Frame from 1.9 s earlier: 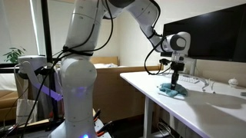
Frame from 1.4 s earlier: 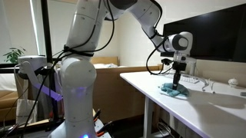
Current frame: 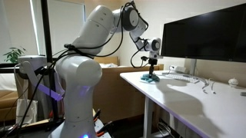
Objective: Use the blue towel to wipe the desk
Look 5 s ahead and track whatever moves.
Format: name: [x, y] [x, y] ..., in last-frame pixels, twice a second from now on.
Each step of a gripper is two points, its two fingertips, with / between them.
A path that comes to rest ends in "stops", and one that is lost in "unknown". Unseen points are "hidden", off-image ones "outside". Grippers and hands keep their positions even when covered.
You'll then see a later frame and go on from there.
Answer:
blue towel: [150, 78] [143, 75] [138, 74] [136, 73] [136, 73] [136, 73] [137, 73] [139, 73] [143, 73] [148, 74] [153, 75]
gripper: [150, 79]/[150, 78] [143, 76]/[144, 76] [138, 74]/[138, 74] [137, 74]/[137, 73] [137, 73]/[137, 73] [137, 73]/[137, 73] [137, 73]/[137, 73] [140, 73]/[140, 73] [143, 74]/[143, 73] [147, 74]/[147, 74] [154, 75]/[154, 75]

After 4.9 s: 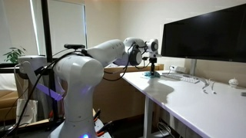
blue towel: [152, 75] [156, 76] [160, 76] [162, 77] [164, 77] [166, 78] [172, 79] [178, 80] [181, 82] [185, 83] [197, 88]
gripper: [153, 75]/[153, 75] [157, 76]/[157, 76] [160, 77]/[161, 77] [161, 77]/[161, 77] [161, 77]/[162, 77] [166, 78]/[167, 78] [172, 79]/[173, 79] [179, 80]/[180, 80] [181, 79]/[182, 79] [182, 83]/[183, 83] [196, 88]/[197, 89]

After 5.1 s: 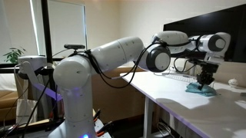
blue towel: [201, 89] [224, 99] hidden hidden hidden hidden hidden hidden hidden hidden hidden
white cable: [211, 87] [215, 88] stops
gripper: [200, 90]/[201, 90] [226, 100]/[228, 101] outside outside outside outside outside outside outside outside outside

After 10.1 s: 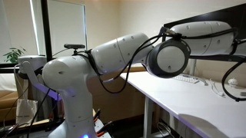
blue towel: hidden hidden [241, 111] [239, 109] [236, 107] [236, 108] [236, 107] [232, 104] [226, 100] [219, 97] [209, 93]
gripper: outside outside outside outside outside/[244, 109] outside outside [236, 104]/[235, 105] [226, 100]/[226, 100] [218, 97]/[217, 97] [206, 92]/[205, 92]

